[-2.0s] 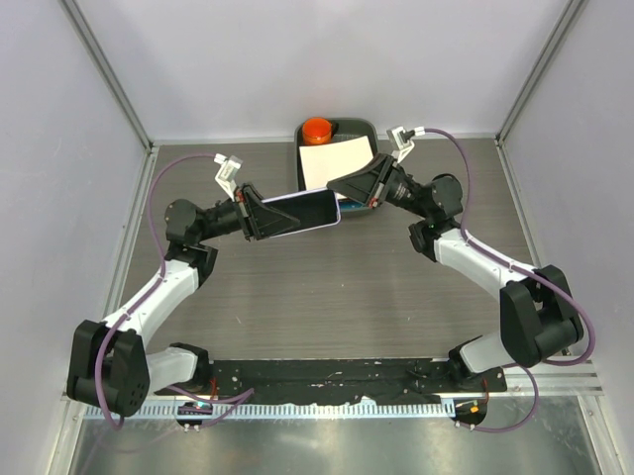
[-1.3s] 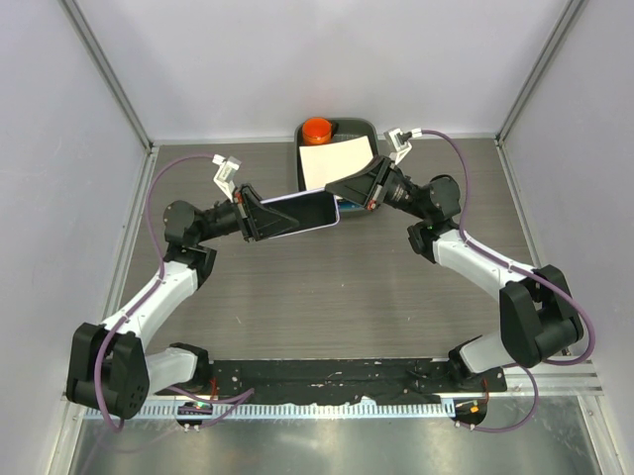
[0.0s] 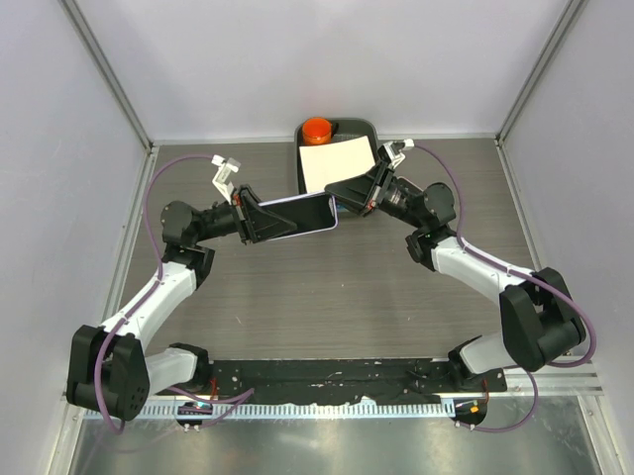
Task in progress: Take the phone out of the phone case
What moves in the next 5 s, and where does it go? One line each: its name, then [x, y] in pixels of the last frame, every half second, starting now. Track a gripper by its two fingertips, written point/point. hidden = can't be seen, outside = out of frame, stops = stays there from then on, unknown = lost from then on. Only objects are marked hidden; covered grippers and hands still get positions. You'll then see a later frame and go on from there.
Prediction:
black phone in lilac case: [298, 216] [297, 216] [296, 217] [294, 216] [293, 217] [291, 217] [284, 215] stops
robot's left gripper: [296, 222]/[296, 224] [296, 223]/[296, 225] [294, 223]/[294, 225] [292, 222]/[292, 224] [291, 223]/[291, 224] [289, 222]/[289, 223] [281, 218]/[281, 221] stops
robot's right gripper: [327, 186]/[326, 188] [327, 186]/[326, 188] [324, 185]/[323, 187] [322, 184]/[322, 186] [321, 185]/[321, 186] [320, 186]/[320, 187] [347, 172]/[349, 172] [341, 199]/[343, 192] [330, 221]/[330, 212] [322, 229]/[322, 222] [320, 232]/[319, 225]

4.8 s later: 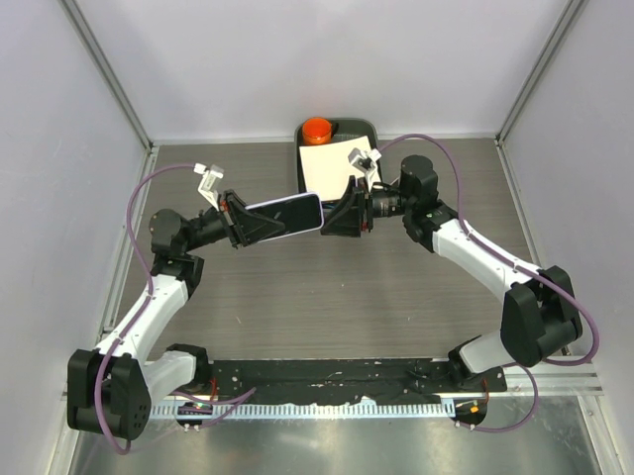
black phone in lilac case: [284, 217] [285, 218] [285, 219] [287, 221] [288, 224] [295, 227] [298, 229] stops
robot's left gripper: [282, 220]/[282, 222] [283, 222]/[283, 224] [283, 222]/[283, 225] [283, 223]/[283, 225] [286, 226]/[286, 228] [293, 232]/[293, 234] [296, 234]/[296, 236] [300, 237]/[299, 239] [301, 235]/[301, 236] stops
robot's right gripper: [321, 231]/[320, 224] [320, 236]/[319, 229] [319, 237]/[318, 229] [318, 234]/[318, 230] [319, 238]/[318, 235] [326, 247]/[325, 243] [330, 252]/[329, 248] [333, 257]/[331, 253] [331, 255]/[330, 251] stops

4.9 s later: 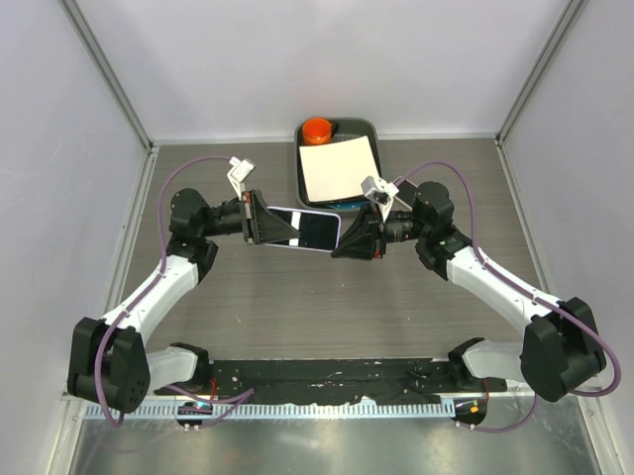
black phone in lilac case: [302, 230] [300, 223] [298, 216] [295, 210] [294, 208] [297, 213] [306, 229] stops
robot's left gripper: [302, 233]/[301, 234] [302, 231]/[301, 232] [300, 220]/[300, 221] [298, 215]/[299, 215] [297, 211]/[297, 212] [298, 216]/[298, 217] [303, 239]/[302, 240] stops
robot's right gripper: [330, 252]/[330, 248] [330, 249]/[330, 245] [328, 231]/[329, 228] [326, 223]/[326, 222] [324, 217]/[324, 217] [331, 219]/[331, 214] [347, 207]/[346, 195] [347, 193]/[348, 184] [335, 200]/[338, 190] [332, 202]/[335, 193] [332, 205]/[333, 196]

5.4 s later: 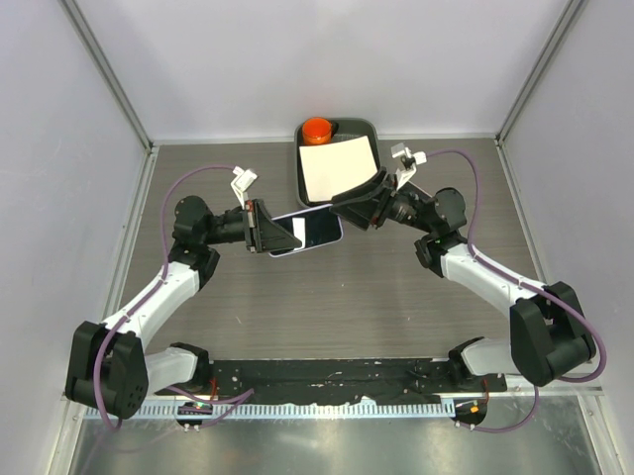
robot's right gripper: [331, 207]/[332, 198] [330, 205]/[330, 201] [329, 199]/[328, 199] [329, 195]/[329, 195] [330, 193]/[329, 195] [331, 189]/[330, 192] [336, 186]/[337, 189] [346, 189]/[347, 185] [337, 208]/[338, 202] [333, 215]/[333, 208] [333, 215]/[332, 207]

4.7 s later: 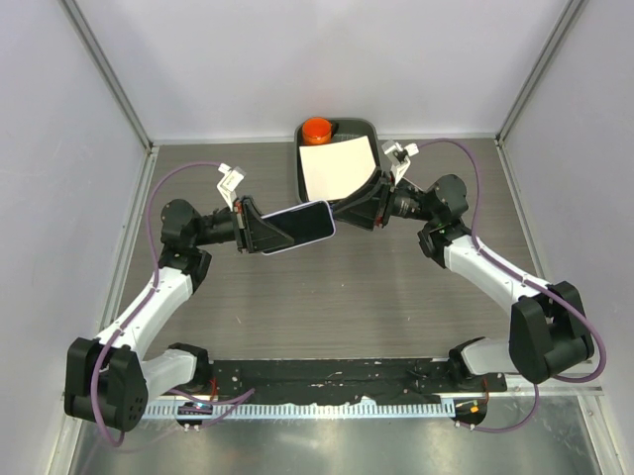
black phone in lilac case: [296, 228] [296, 228] [296, 227] [295, 227] [294, 226] [293, 228] [292, 232] [289, 232] [285, 229] stops
robot's left gripper: [293, 236]/[293, 238] [293, 236]/[293, 238] [293, 236]/[293, 238] [293, 236]/[293, 238] [293, 236]/[292, 237] [291, 238]/[291, 239] [291, 241]/[291, 243] [289, 238]/[288, 240] [287, 232]/[287, 234] [282, 228]/[282, 229] [281, 227]/[281, 228]
robot's right gripper: [333, 215]/[333, 207] [332, 215]/[331, 207] [331, 215]/[331, 209] [330, 213]/[330, 207] [330, 211]/[330, 206] [327, 212]/[327, 206] [325, 220]/[324, 212] [317, 234]/[315, 226] [311, 226]/[311, 220] [301, 225]/[301, 221] [298, 225]/[298, 222]

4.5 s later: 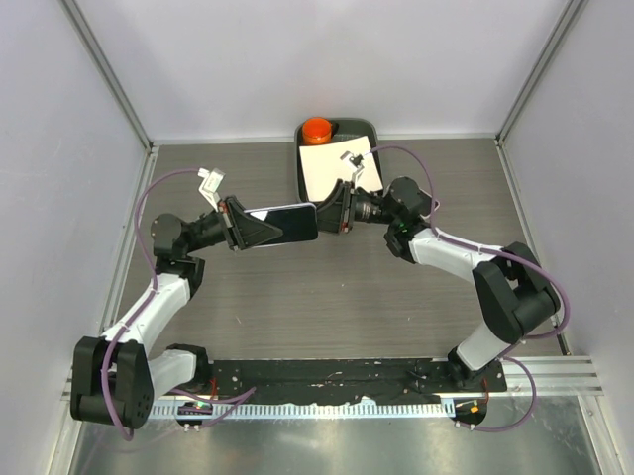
black phone in lilac case: [281, 226] [281, 227] [280, 229] [280, 230] [279, 229] [281, 231] [286, 230] [289, 229] [282, 243] [277, 252] [277, 252]
robot's left gripper: [282, 228]/[282, 229] [281, 227]/[281, 228] [281, 231]/[281, 232] [281, 233]/[282, 234] [280, 231]/[281, 233] [273, 213]/[280, 219] [270, 193]/[279, 206] [262, 185]/[279, 208] [277, 211]/[292, 244] [282, 224]/[294, 259] [284, 233]/[294, 268]
robot's right gripper: [300, 226]/[300, 221] [298, 225]/[298, 222] [297, 231]/[297, 228] [297, 233]/[297, 230] [296, 232]/[296, 232] [299, 231]/[299, 231] [307, 228]/[307, 228] [307, 229]/[307, 229] [297, 247]/[297, 247] stops

